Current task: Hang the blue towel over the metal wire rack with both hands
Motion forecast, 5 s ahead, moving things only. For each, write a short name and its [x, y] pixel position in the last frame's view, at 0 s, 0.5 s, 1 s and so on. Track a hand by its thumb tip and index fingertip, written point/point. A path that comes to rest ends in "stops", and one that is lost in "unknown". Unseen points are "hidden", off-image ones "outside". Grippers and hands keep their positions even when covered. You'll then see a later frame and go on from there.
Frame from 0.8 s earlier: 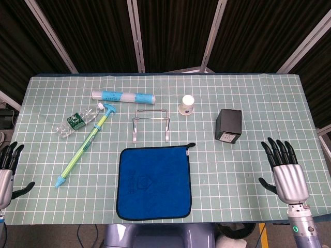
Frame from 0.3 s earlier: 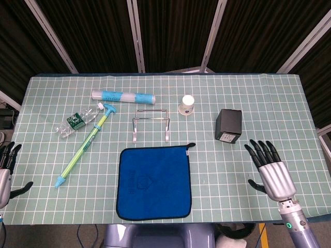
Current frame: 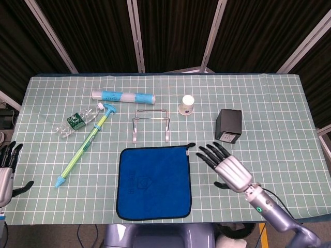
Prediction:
left robot hand: [33, 182]/[22, 145] [36, 180]/[27, 144] [38, 181]/[31, 144] [40, 181]/[32, 144] [40, 181]/[32, 144] [41, 181]/[35, 144] [76, 179]/[83, 157] [105, 181]/[115, 165] [114, 182]/[126, 167] [120, 183]/[132, 168] [125, 182]/[136, 170]
right robot hand: [215, 183]/[197, 153] [190, 180]/[163, 163] [188, 179]/[166, 168] [186, 179]/[165, 170] [180, 179]/[161, 172] [177, 179]/[170, 176] stops

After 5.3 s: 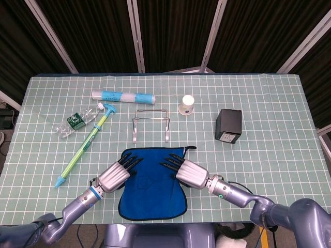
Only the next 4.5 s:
blue towel: [153, 183] [154, 181] [153, 164] [150, 139] [150, 124] [152, 122] [153, 125] stops
left robot hand: [127, 181]/[137, 172] [130, 177]/[138, 169] [129, 158]/[137, 148] [127, 131]/[132, 120] [121, 115]/[125, 106] [119, 114]/[121, 106] [121, 117]/[125, 110] [120, 126]/[126, 104] [105, 132]/[105, 104] [64, 156]/[55, 121]
right robot hand: [177, 178]/[172, 175] [177, 178]/[171, 174] [172, 160]/[167, 154] [171, 128]/[165, 122] [178, 108]/[173, 102] [184, 107]/[180, 101] [184, 111]/[180, 104] [184, 122]/[175, 103] [196, 132]/[185, 101] [245, 154]/[246, 118]

